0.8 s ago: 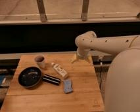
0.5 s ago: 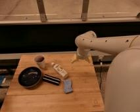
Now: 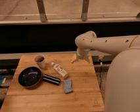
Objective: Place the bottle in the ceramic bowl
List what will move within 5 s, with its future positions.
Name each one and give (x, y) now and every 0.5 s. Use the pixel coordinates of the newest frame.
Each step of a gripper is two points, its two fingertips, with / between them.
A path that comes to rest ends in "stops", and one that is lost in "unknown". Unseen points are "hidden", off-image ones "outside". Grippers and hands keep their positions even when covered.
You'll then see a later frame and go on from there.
robot's right gripper: (73, 63)/(88, 62) (73, 63)/(88, 62) (73, 63)/(88, 62) (71, 63)/(86, 61) (65, 66)/(79, 62) (60, 68)/(73, 62) (55, 68)/(67, 62) (55, 70)/(66, 64) (53, 71)/(64, 64) (54, 74)/(64, 67) (56, 75)/(62, 70)

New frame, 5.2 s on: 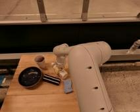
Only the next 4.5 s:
white plastic bottle: (60, 71) (61, 69) (57, 62) (48, 60) (39, 63) (31, 70) (31, 72) (31, 74) (31, 76) (35, 76)
robot's right gripper: (57, 74)/(61, 71) (60, 70)/(60, 70) (58, 64)/(59, 63) (48, 62)/(49, 61) (40, 65)/(40, 64) (33, 72)/(33, 71) (29, 78)/(31, 75) (27, 81)/(33, 73) (27, 82)/(34, 72) (27, 82)/(34, 72)

